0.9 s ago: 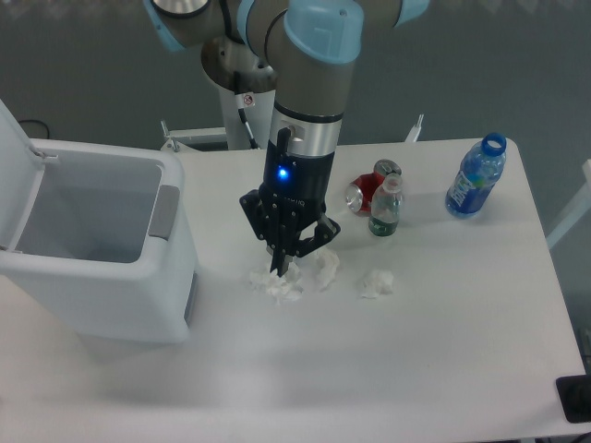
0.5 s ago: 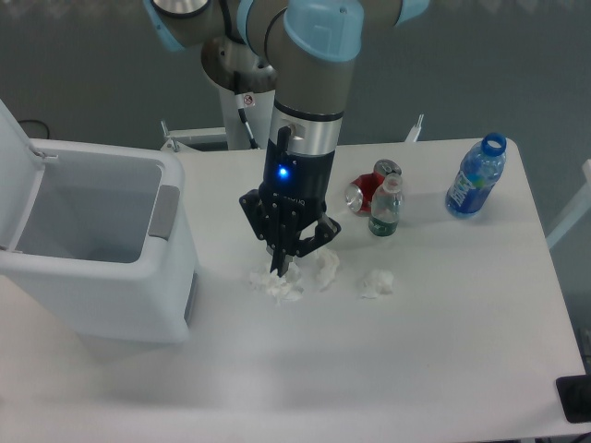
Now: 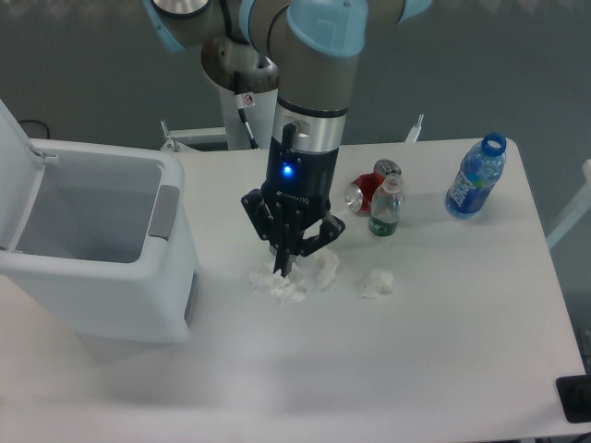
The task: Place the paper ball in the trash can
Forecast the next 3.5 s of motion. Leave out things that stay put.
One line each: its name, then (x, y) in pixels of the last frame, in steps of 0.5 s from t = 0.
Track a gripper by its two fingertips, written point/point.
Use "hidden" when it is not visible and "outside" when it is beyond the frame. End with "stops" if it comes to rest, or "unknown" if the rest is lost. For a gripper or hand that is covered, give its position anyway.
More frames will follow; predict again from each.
crumpled white paper ball: (285, 286) (294, 281) (222, 250) (150, 219) hidden hidden hidden hidden
gripper: (283, 271)/(283, 271) (295, 267)/(295, 267) (265, 223)/(265, 223) (157, 201)/(157, 201) (88, 185)/(88, 185) (84, 191)/(67, 180) (110, 194)/(55, 162) (214, 196)/(149, 177)

